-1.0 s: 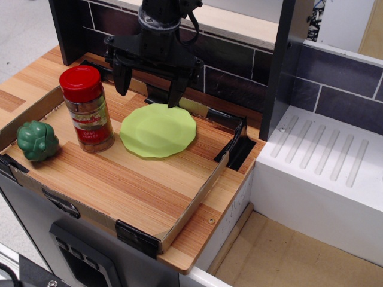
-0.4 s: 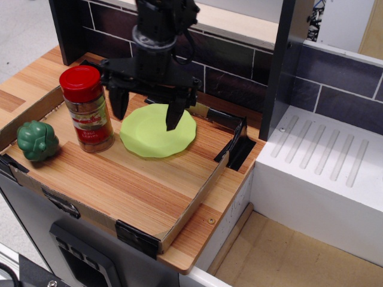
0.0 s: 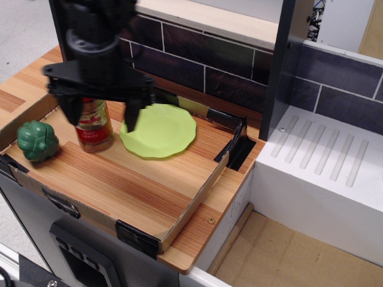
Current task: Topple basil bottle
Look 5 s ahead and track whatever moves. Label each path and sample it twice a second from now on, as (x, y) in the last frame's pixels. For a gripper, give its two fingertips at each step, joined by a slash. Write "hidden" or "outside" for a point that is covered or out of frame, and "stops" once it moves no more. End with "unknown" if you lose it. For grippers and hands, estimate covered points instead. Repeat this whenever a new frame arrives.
basil bottle with red cap: (88, 110) (88, 110) (88, 110) (87, 109) (87, 108) (85, 109) (88, 124) (95, 146) (105, 157) (99, 157) (95, 157)
black robot gripper: (74, 125)/(130, 132) (47, 113)/(101, 117) (51, 102)/(103, 105) (53, 98)/(104, 99) (55, 94)/(105, 93) (56, 100)/(106, 94) (63, 135)/(113, 130) (71, 178)/(122, 174) (82, 194)/(134, 188) (69, 160)/(125, 152) (61, 139)/(120, 130)

